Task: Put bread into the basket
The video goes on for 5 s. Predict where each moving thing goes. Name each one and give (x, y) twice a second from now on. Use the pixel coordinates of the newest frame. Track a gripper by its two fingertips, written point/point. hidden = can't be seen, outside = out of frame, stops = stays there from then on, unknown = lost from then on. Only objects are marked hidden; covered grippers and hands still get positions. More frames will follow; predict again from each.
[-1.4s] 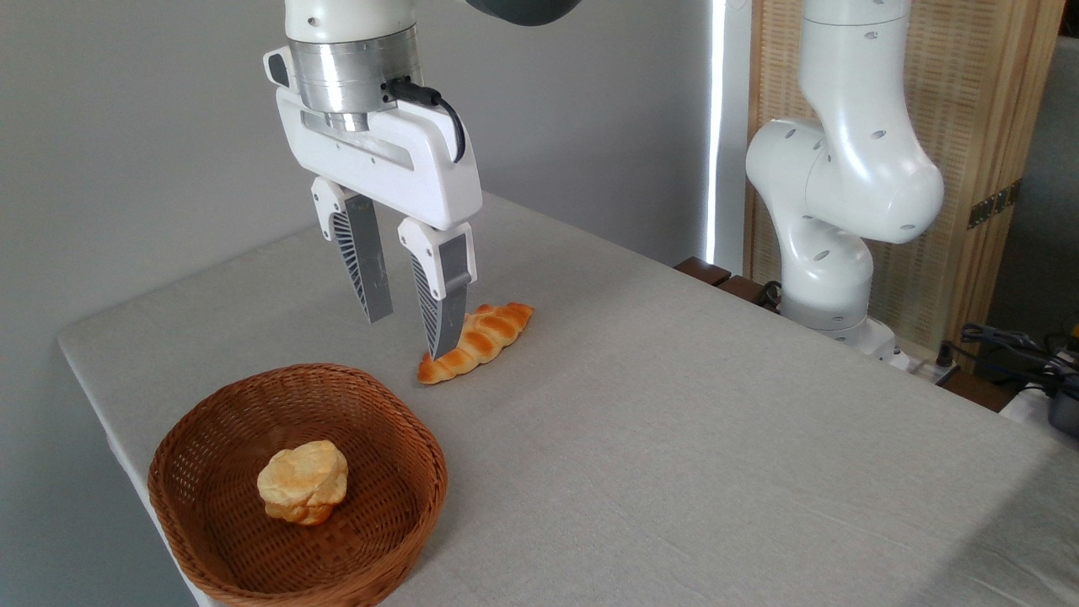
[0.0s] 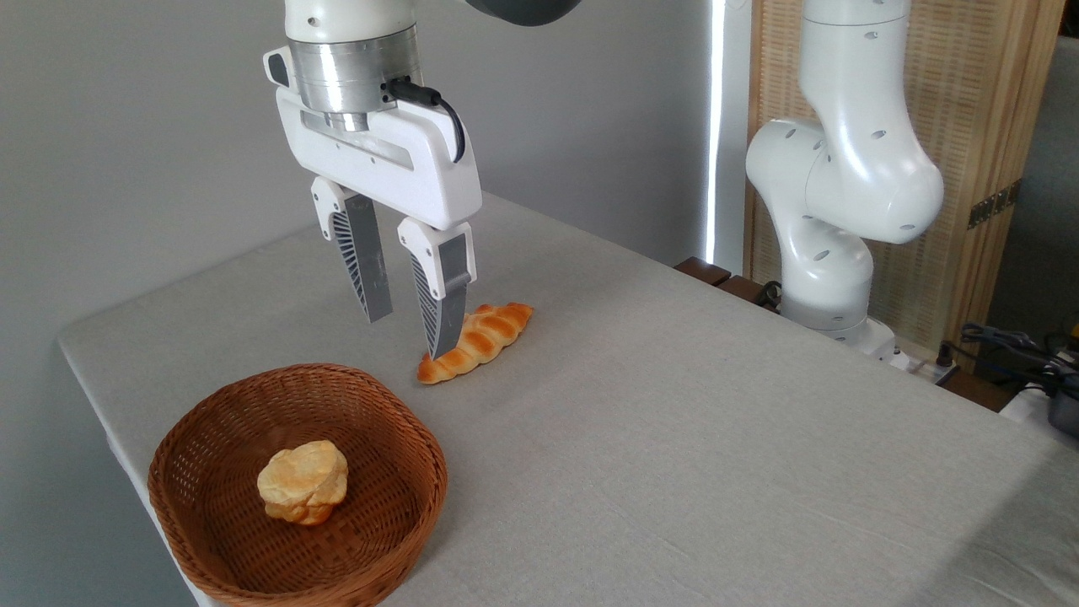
braided bread loaf: (475, 342) (475, 342) (475, 342) (475, 342) (475, 342) (475, 342) (475, 342) (475, 342) (474, 342) (463, 335) (443, 326)
robot gripper: (381, 319)/(445, 354) (381, 319)/(445, 354) (396, 315)/(454, 352) (438, 297)/(484, 330) (444, 305)/(486, 337) (450, 314)/(488, 343) (455, 322)/(491, 349) (455, 323)/(487, 347) (455, 324)/(484, 346) (444, 314)/(473, 335) (425, 303)/(454, 325)

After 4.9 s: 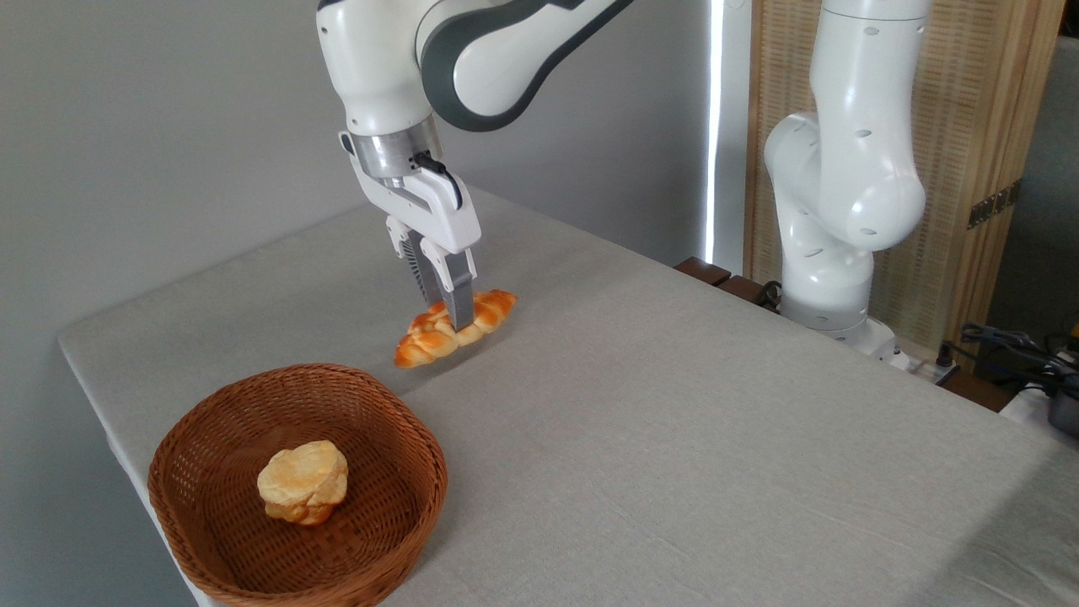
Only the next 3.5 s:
braided bread loaf: (454, 329) (394, 336) (325, 383) (293, 424) (290, 449) stops
robot gripper: (435, 307)/(464, 327) (378, 312)/(412, 334) (311, 358)/(352, 383) (273, 396)/(325, 428) (259, 417)/(323, 459) (245, 386)/(314, 428) (332, 309)/(398, 341) (386, 295)/(443, 332)

